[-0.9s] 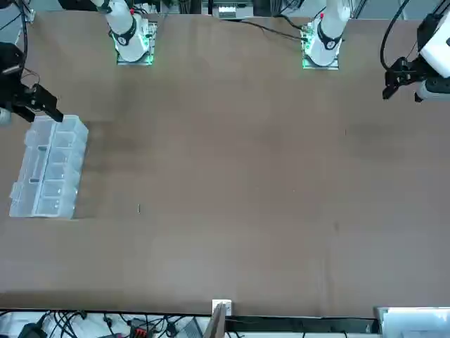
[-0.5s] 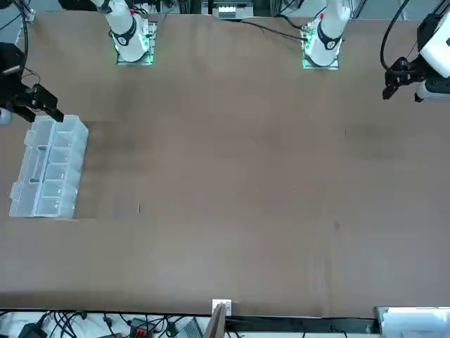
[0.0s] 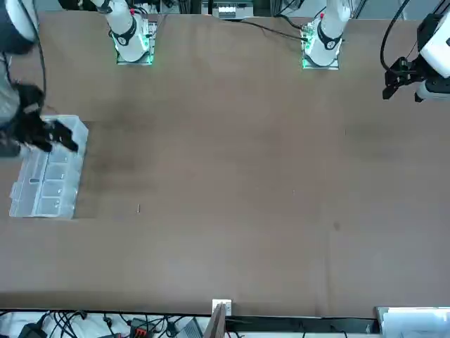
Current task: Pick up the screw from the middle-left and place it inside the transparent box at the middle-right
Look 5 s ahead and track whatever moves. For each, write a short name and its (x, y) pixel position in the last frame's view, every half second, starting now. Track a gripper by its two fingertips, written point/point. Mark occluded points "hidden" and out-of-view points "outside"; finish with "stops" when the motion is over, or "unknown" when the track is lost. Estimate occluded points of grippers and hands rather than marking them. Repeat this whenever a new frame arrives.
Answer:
left gripper: (76, 150)/(49, 151) (115, 185)/(91, 188) (135, 204)/(115, 206) (142, 209)/(124, 209) (145, 212)/(130, 212) (145, 213)/(131, 213) (143, 213)/(135, 213) (142, 213)/(137, 213) (142, 212)/(138, 213) (139, 212)/(135, 213) (112, 202)/(107, 203)

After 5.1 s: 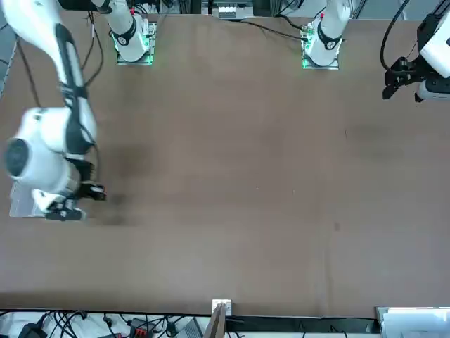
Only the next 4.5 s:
left gripper: (103, 199)/(98, 199) (72, 182)/(68, 183) (65, 177)/(61, 178) (53, 171)/(49, 173) (56, 172)/(51, 173) (58, 173)/(51, 174) (52, 174)/(36, 179) (40, 176)/(14, 186) (41, 146)/(13, 154) (49, 120)/(18, 123)

